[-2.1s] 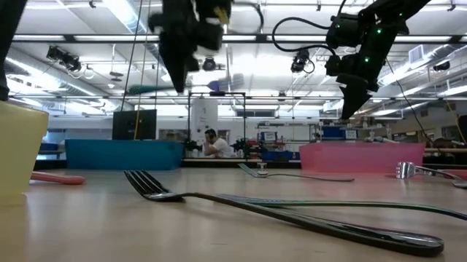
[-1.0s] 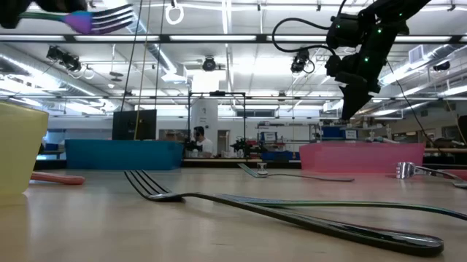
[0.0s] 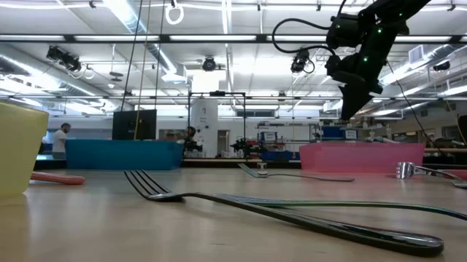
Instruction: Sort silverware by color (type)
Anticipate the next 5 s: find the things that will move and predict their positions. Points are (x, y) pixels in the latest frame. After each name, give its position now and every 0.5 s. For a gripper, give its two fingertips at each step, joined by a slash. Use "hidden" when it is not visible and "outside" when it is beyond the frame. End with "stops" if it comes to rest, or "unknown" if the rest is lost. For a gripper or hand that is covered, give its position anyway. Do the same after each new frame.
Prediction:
silver metal fork: (450, 177) (450, 177) (450, 177) (450, 177) (450, 177) (450, 177) (450, 177) (450, 177) (446, 177) (439, 177) (437, 177)
robot's left gripper: outside outside outside outside (37, 111)/(15, 109) (123, 118)/(111, 118) (179, 111)/(172, 111) (190, 110)/(185, 110) (194, 108)/(190, 108) stops
robot's right gripper: (343, 119)/(346, 119) (342, 118)/(346, 119) (356, 120)/(361, 122) (380, 118)/(385, 120) (405, 107)/(411, 111) (420, 115)/(430, 119) (433, 151)/(447, 156) (445, 168)/(460, 172) (439, 173)/(453, 177) (430, 171)/(444, 175) (422, 169)/(435, 174)

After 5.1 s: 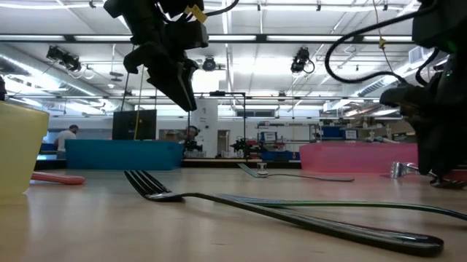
silver metal fork: (437, 177) (422, 162) (406, 148) (380, 125) (318, 75) (295, 47) (290, 46) (286, 50) (280, 54) (274, 58) (268, 62)
pink-handled fork: (440, 173) (431, 173) (423, 173) (416, 173) stops
robot's left gripper: (195, 108)/(190, 108) (195, 107)/(191, 108) (196, 107)/(192, 107) (217, 92)/(217, 90) (252, 49)/(255, 42) (262, 20)/(265, 11) (269, 21)/(273, 13) (282, 23)/(286, 14) (280, 29)/(283, 23) (282, 26)/(282, 25) (274, 37)/(274, 37)
robot's right gripper: (424, 174)/(437, 179) (425, 181)/(426, 181) (415, 176)/(417, 177) (348, 115)/(349, 116) (299, 64)/(300, 65) (285, 43)/(286, 44) (282, 39)/(283, 40) (277, 46)/(278, 47) (276, 44)/(277, 45) stops

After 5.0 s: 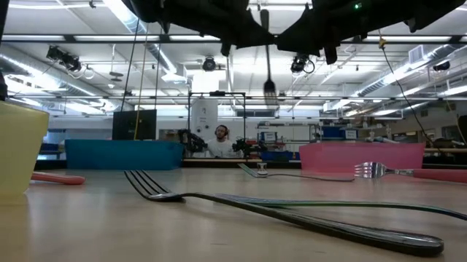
silver metal fork: (268, 62) (210, 76) (158, 98) (136, 122) (134, 136) hidden hidden hidden hidden hidden hidden
robot's left gripper: (274, 37)/(274, 37) (222, 56)/(222, 56) (173, 94)/(173, 94) (154, 120)/(154, 120) (150, 137)/(150, 137) (148, 144)/(148, 145) (151, 143)/(152, 145) (170, 129)/(170, 130) (192, 116)/(190, 117) (212, 97)/(210, 96) (210, 97)/(208, 96)
robot's right gripper: (276, 43)/(279, 48) (276, 44)/(279, 49) (276, 47)/(279, 51) (276, 47)/(279, 52) (277, 48)/(280, 53) (277, 48)/(280, 53) (280, 53)/(283, 58) (338, 116)/(340, 121) (385, 144)/(388, 146) (403, 168)/(405, 168) (410, 183)/(411, 182)

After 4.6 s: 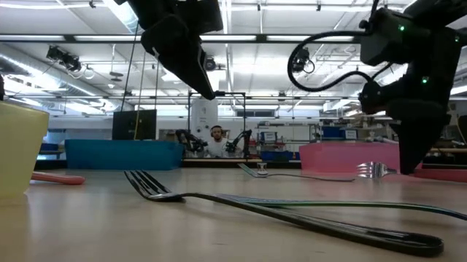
pink-handled fork: (418, 173) (414, 173) (406, 151) (359, 117) (354, 125) (359, 140) hidden hidden hidden hidden hidden
robot's left gripper: (213, 95)/(212, 94) (209, 98)/(207, 97) (209, 97)/(208, 97) (211, 97)/(209, 96) (210, 97)/(208, 96) (210, 97)/(209, 96) (210, 97)/(209, 96) (236, 64)/(233, 59) (266, 72)/(263, 67) (308, 69)/(307, 59) (336, 66)/(336, 50)
robot's right gripper: (405, 174)/(407, 173) (407, 179)/(408, 179) (381, 152)/(382, 152) (343, 115)/(343, 114) (342, 128)/(343, 127) (351, 145)/(352, 143) (347, 143)/(350, 141) (321, 128)/(324, 129) (310, 109)/(313, 113) (310, 101)/(314, 106) (305, 89)/(310, 95)

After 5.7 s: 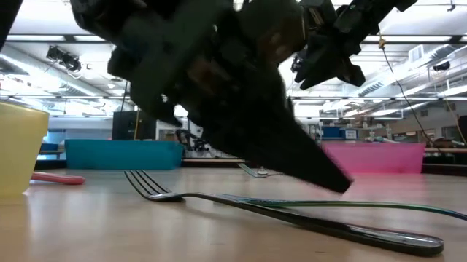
iridescent rainbow fork: (379, 205) (382, 206) (391, 206) (403, 205) (407, 205) (407, 205) (406, 205) (403, 205) (406, 204) (406, 201) (399, 201)
robot's left gripper: (346, 167)/(349, 165) (355, 166)/(357, 161) (358, 209)/(361, 211) (380, 184)/(385, 184) (397, 179)/(404, 182) (412, 153)/(419, 154) (382, 170)/(385, 173) (382, 169)/(384, 170) (388, 187)/(391, 191) (383, 172)/(385, 174) (376, 160)/(378, 162)

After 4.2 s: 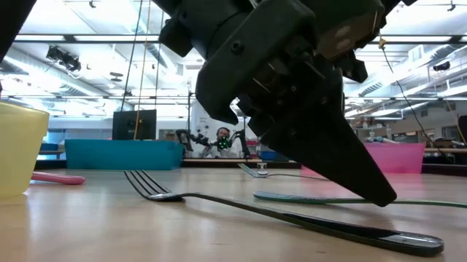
iridescent rainbow fork: (413, 202) (402, 201) (399, 201) (397, 201) (354, 170) (268, 93) (217, 36) hidden hidden hidden hidden
robot's left gripper: (378, 192)/(382, 196) (384, 151)/(387, 152) (373, 181)/(375, 184) (368, 213)/(368, 215) (313, 172)/(313, 172) (229, 96)/(227, 95) (170, 2)/(169, 1) outside outside outside outside

